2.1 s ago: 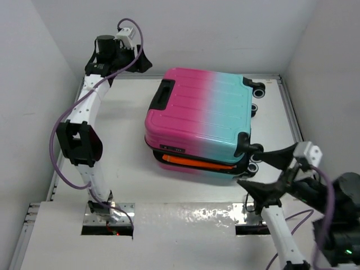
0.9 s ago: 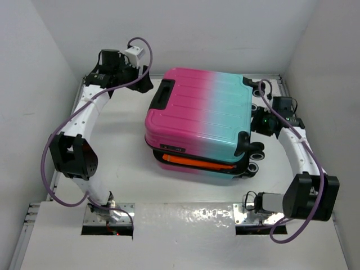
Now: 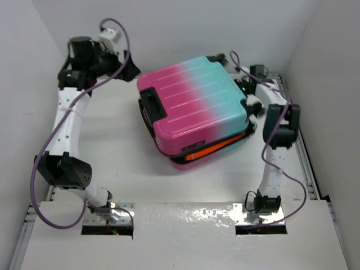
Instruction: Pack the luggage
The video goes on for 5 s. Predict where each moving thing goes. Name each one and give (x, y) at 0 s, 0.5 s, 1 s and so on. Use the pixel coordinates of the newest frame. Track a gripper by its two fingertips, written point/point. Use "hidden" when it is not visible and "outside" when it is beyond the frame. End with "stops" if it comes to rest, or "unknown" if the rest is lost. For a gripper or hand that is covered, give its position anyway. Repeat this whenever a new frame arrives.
pink and teal suitcase: (195, 111) (189, 107) (190, 107) (189, 108) (186, 109) stops
robot's left gripper: (124, 65)/(140, 71) (107, 62)/(123, 62) (130, 75)/(139, 76) (149, 95)/(151, 96) (144, 109)/(147, 109) (123, 77)/(135, 81) (153, 109)/(154, 130) (173, 128)/(166, 147) (176, 134)/(174, 142) (176, 126)/(175, 132) (175, 124)/(174, 130)
robot's right gripper: (226, 100)/(227, 100) (259, 74)/(273, 79) (265, 114)/(265, 114) (231, 136)/(231, 136) (231, 108)/(231, 109) (231, 122)/(231, 122) (229, 124)/(230, 124) (229, 126)/(230, 126) (229, 127)/(231, 127) (227, 128)/(227, 128) (224, 132)/(225, 132)

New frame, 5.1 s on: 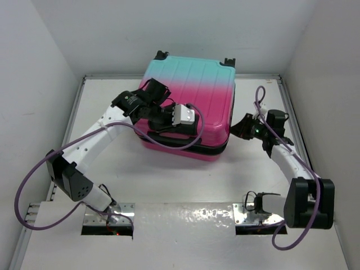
pink and teal suitcase: (184, 108) (183, 107) (183, 109) (183, 109) (183, 109) (182, 109) (182, 109) (183, 108) (191, 109) (200, 112) (199, 111)
robot's left gripper: (174, 123)/(174, 129) (175, 118)/(175, 125) (173, 122)/(173, 128) (176, 126)/(175, 132) (176, 128)/(175, 135) (182, 120)/(180, 140) (151, 24)/(161, 33) (124, 114)/(127, 114) (143, 122)/(146, 124) (129, 118)/(136, 133) (127, 46)/(137, 55)
robot's right gripper: (226, 130)/(228, 130) (211, 129)/(212, 130) (232, 116)/(235, 117) (239, 108)/(240, 108) (231, 102)/(232, 103) (231, 98)/(239, 102) (261, 104)/(267, 106) (232, 107)/(238, 109) (211, 82)/(216, 85) (271, 77)/(285, 85) (269, 132)/(281, 139)

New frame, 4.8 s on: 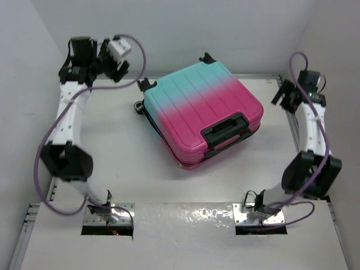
pink and teal suitcase: (200, 112) (198, 110) (195, 106) (192, 104) (192, 103) (192, 103) (184, 97) (186, 97) (186, 97) (173, 89) (166, 86)
robot's left gripper: (118, 59)/(127, 71) (141, 67)/(150, 74) (127, 89)/(135, 100) (123, 93)/(124, 116) (137, 100)/(135, 120) (140, 114)/(139, 127) (131, 117)/(138, 127) (129, 121)/(140, 126) (127, 119)/(136, 127) (127, 123)/(136, 131) (125, 121)/(134, 129)
robot's right gripper: (277, 103)/(294, 111) (246, 150)/(256, 155) (240, 111)/(250, 117) (249, 108)/(261, 113) (239, 128)/(252, 131) (234, 135)/(246, 138) (230, 97)/(241, 101) (238, 102)/(248, 103) (245, 111)/(253, 111) (219, 81)/(226, 82) (239, 102)/(247, 101)

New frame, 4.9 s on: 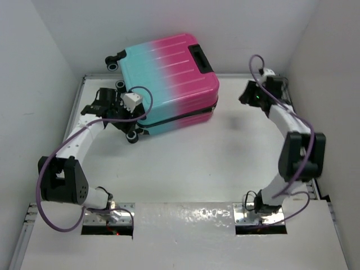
robot's left gripper: (125, 121)/(134, 129) (124, 121)/(134, 129) (124, 121)/(133, 129) (124, 121)/(133, 129) (123, 121)/(133, 128) (123, 121)/(132, 128) (123, 120)/(132, 128) (122, 120)/(132, 128) (122, 120)/(131, 128) (122, 120)/(131, 127) (119, 117)/(127, 126)
robot's right gripper: (238, 98)/(247, 99) (210, 117)/(220, 112) (209, 111)/(215, 108) (210, 111)/(212, 110) (210, 111)/(212, 110) (207, 118)/(215, 114) (208, 113)/(211, 112) (209, 113)/(211, 112) (210, 111)/(212, 110) (212, 111)/(212, 111) (217, 100)/(218, 100)

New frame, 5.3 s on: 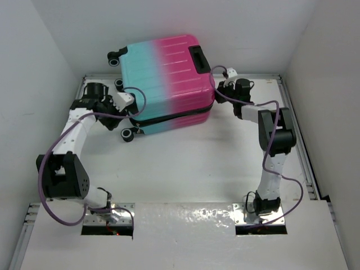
pink and teal suitcase: (165, 86) (164, 87) (143, 89) (134, 92) (133, 92) (133, 93) (134, 100) (133, 102) (132, 104) (133, 106) (134, 107)
robot's left gripper: (109, 117)/(116, 125) (102, 66)/(107, 70) (187, 74)/(196, 80) (172, 82)/(179, 86) (168, 92)/(174, 97) (168, 95)/(173, 99) (161, 111)/(164, 116) (148, 119)/(150, 126) (141, 124)/(142, 132) (45, 76)/(59, 76) (79, 110)/(89, 109)
robot's right gripper: (213, 93)/(213, 93) (208, 93)/(209, 93) (186, 109)/(187, 109) (168, 124)/(169, 124) (169, 125)/(169, 124) (178, 116)/(178, 116) (194, 102)/(194, 102) (190, 101)/(191, 101) (178, 94)/(178, 94) (177, 99)/(177, 99) (176, 112)/(176, 112)

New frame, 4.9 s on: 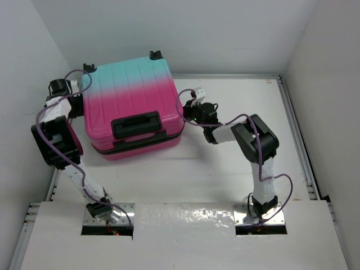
pink and teal suitcase: (132, 109) (140, 102) (144, 98) (141, 96) stops
robot's left gripper: (79, 116)/(89, 115) (94, 67)/(108, 73) (98, 39)/(121, 44) (80, 106)/(101, 101) (87, 108)/(103, 100) (98, 104)/(103, 101) (95, 103)/(101, 100) stops
robot's right gripper: (177, 109)/(177, 109) (168, 134)/(169, 134) (149, 135)/(149, 135) (148, 135)/(148, 135) (149, 135)/(149, 135) (157, 133)/(157, 132) (182, 119)/(182, 119) (215, 102)/(216, 102) (171, 123)/(184, 115) (176, 120)/(178, 119) (177, 119)/(179, 118)

